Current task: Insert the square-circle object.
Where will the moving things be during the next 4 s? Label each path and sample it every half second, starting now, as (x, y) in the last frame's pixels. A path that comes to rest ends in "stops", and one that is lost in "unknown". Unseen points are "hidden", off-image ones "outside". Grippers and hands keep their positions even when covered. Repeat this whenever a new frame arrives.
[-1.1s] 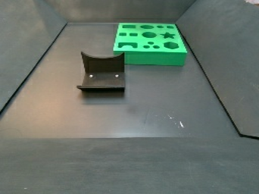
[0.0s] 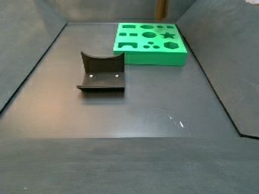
brown square-circle peg: (163, 1) (164, 1) (165, 1) (166, 3) (170, 6) (168, 7) (167, 9) (166, 12) (165, 14)

